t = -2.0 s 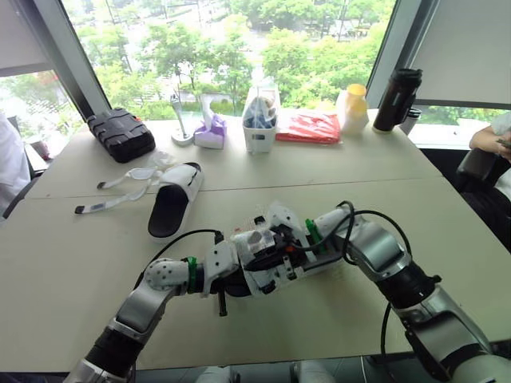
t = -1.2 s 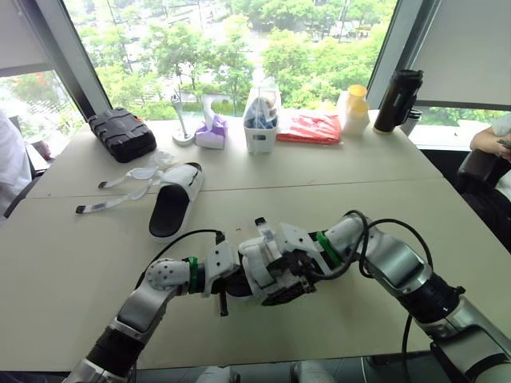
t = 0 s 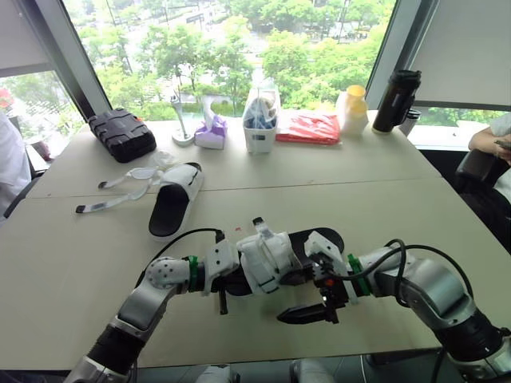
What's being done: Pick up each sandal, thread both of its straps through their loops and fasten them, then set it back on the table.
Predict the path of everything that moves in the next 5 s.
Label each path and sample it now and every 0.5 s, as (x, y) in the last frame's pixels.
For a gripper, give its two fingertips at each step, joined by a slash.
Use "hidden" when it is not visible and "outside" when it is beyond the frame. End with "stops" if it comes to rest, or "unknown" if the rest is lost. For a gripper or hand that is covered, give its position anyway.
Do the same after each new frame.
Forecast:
right gripper: (279, 282)/(277, 318) (266, 286)/(266, 325) (265, 296)/(263, 312) (267, 288)/(265, 297) (269, 275)/(268, 282) (271, 263)/(271, 268) (254, 248)/(260, 258) (241, 233)/(248, 248) (242, 229)/(242, 242) (239, 235)/(241, 242) (237, 231)/(239, 235)

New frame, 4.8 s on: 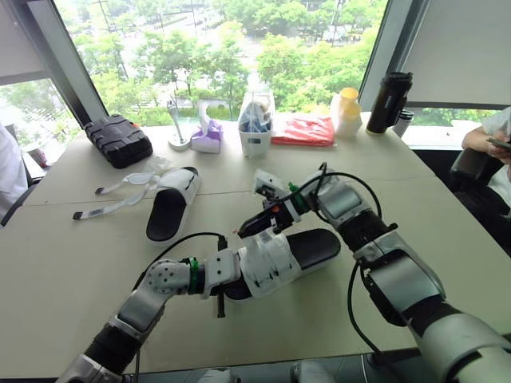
right gripper: (237, 233)/(240, 237) (236, 228)/(239, 231) (238, 236)/(240, 239) (243, 214)/(242, 235) (252, 215)/(248, 230) (247, 238)/(246, 243) (248, 217)/(250, 223) (248, 198)/(250, 204) (248, 200)/(250, 206) (248, 217)/(251, 222) (255, 232)/(254, 237)

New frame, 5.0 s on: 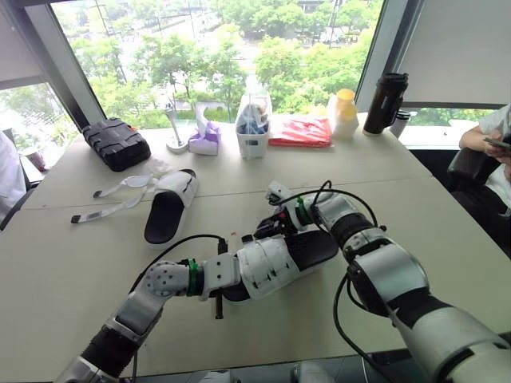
white and black sandal: (279, 265) (280, 266) (276, 267) (273, 265) (273, 264) (283, 230) (305, 174) (313, 183) (319, 191) (322, 192) (327, 192)
white and black sandal: (170, 207) (172, 207) (165, 206) (162, 203) (161, 200) (161, 201) (160, 201) (154, 203) (150, 204) (156, 202) (160, 200)
left gripper: (264, 278)/(265, 283) (266, 279)/(267, 284) (249, 287)/(249, 291) (225, 276)/(225, 280) (210, 258)/(210, 260) (206, 248)/(207, 252) (204, 241)/(204, 244) (205, 238)/(206, 241) (203, 232)/(204, 235) (182, 213)/(185, 217) (170, 190)/(176, 198)
right gripper: (255, 232)/(254, 237) (278, 206)/(275, 227) (288, 202)/(290, 229) (281, 217)/(286, 246) (249, 240)/(258, 262) (256, 211)/(259, 220) (289, 143)/(286, 149) (297, 153)/(295, 160) (304, 167)/(300, 178) (301, 189)/(292, 220) (287, 194)/(277, 228)

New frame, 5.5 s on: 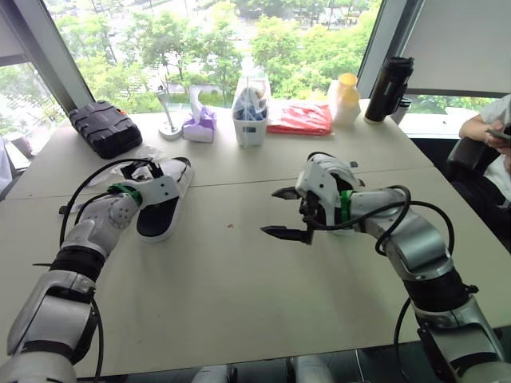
white and black sandal: (332, 192) (332, 192) (333, 192) (331, 192) (329, 192) (327, 192) (326, 191) (326, 191) (325, 191) stops
white and black sandal: (164, 198) (166, 198) (200, 220) (210, 235) (211, 248) (212, 259) stops
left gripper: (160, 166)/(169, 179) (170, 167)/(175, 173) (211, 189)/(211, 195) (220, 203)/(216, 217) (219, 214)/(212, 237) (208, 218)/(201, 250) (164, 202)/(177, 235) (168, 211)/(184, 234) (172, 217)/(185, 241) (175, 212)/(190, 227) (178, 207)/(196, 213)
right gripper: (271, 195)/(260, 228) (274, 193)/(262, 225) (282, 194)/(270, 226) (287, 193)/(275, 225) (291, 191)/(280, 223) (293, 191)/(283, 223) (282, 201)/(275, 229) (267, 238)/(266, 243) (255, 253)/(255, 257) (247, 254)/(247, 258) (238, 255)/(238, 259)

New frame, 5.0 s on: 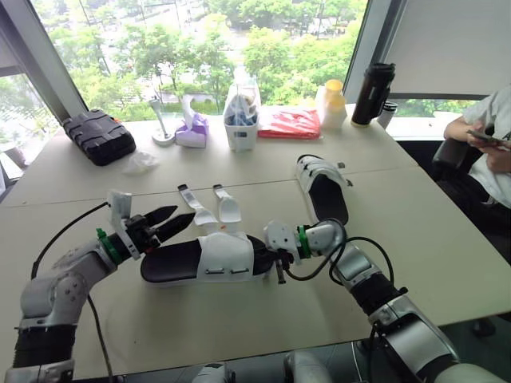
left gripper: (178, 207)/(196, 213) (188, 200)/(199, 206) (197, 193)/(201, 199) (207, 187)/(204, 191) (194, 187)/(195, 191) (218, 165)/(220, 168) (219, 241)/(213, 260) (189, 271)/(192, 308) (188, 286)/(200, 319) (211, 301)/(221, 318) (219, 288)/(224, 297)

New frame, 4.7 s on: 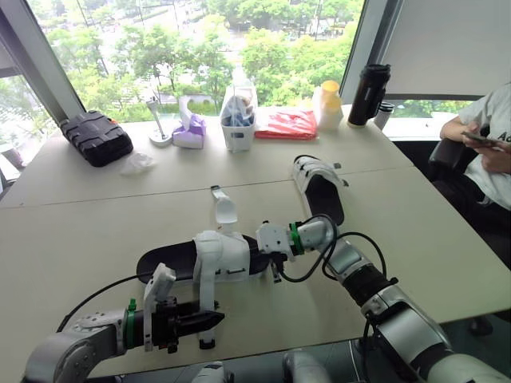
left gripper: (219, 305)/(225, 316) (219, 277)/(224, 285) (219, 249)/(222, 253) (221, 237)/(223, 239) (224, 248)/(227, 251) (220, 235)/(223, 238) (219, 239)/(222, 241) (219, 242)/(222, 244) (222, 245)/(224, 247) (217, 267)/(219, 271) (206, 255)/(212, 284)

